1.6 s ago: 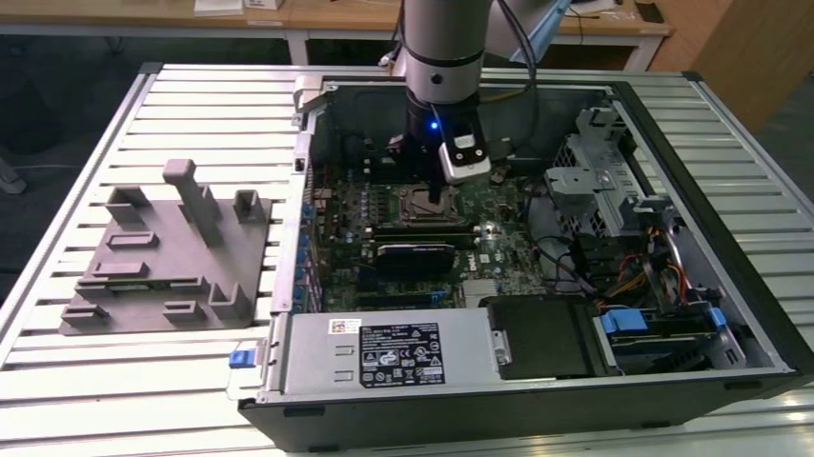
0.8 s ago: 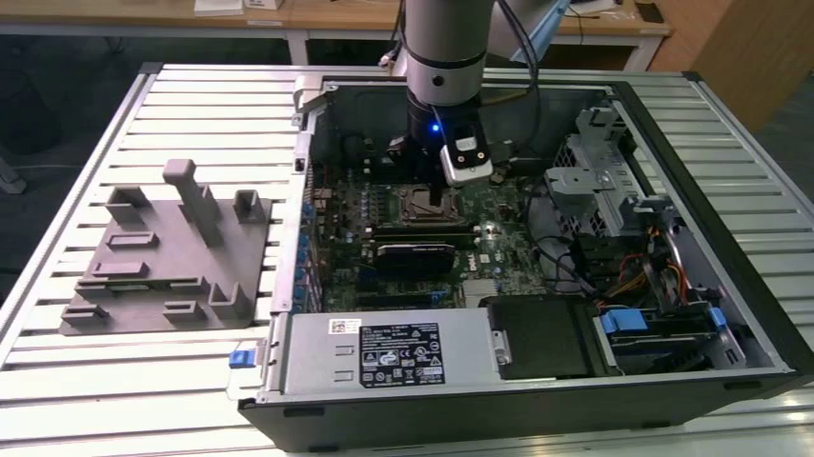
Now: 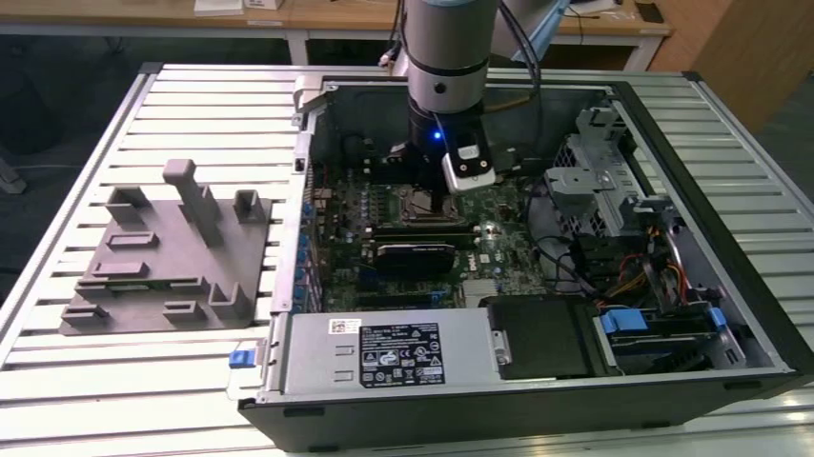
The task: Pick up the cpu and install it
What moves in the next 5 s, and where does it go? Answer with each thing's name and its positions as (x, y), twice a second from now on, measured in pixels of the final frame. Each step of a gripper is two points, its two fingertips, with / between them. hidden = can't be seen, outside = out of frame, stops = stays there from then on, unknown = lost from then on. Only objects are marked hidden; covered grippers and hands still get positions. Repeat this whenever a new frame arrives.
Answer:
gripper: (438, 218)/(437, 218) (439, 222)/(438, 222) (438, 224)/(438, 224) (432, 226)/(432, 226) (430, 226)/(430, 226) (429, 227)/(429, 227) (426, 229)/(425, 229) (423, 230)/(423, 230) (421, 228)/(421, 228) stops

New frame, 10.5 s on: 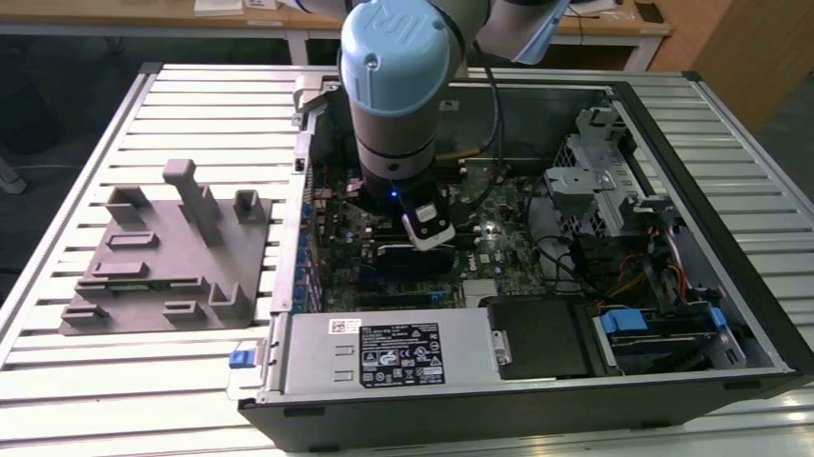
gripper: (400, 231)/(399, 231) (400, 232)/(399, 232) (400, 232)/(399, 232) (400, 228)/(400, 228) (400, 223)/(400, 223) (401, 223)/(400, 223) (401, 222)/(401, 222) (405, 216)/(405, 216) (409, 212)/(409, 212) (415, 211)/(415, 211) (422, 211)/(421, 211)

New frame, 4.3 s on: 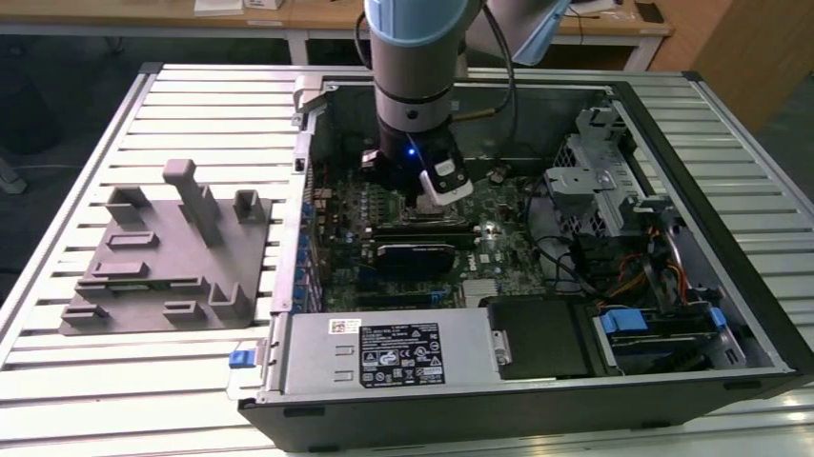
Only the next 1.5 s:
gripper: (413, 211)/(412, 211) (419, 211)/(419, 211) (426, 211)/(426, 211) (431, 210)/(431, 210)

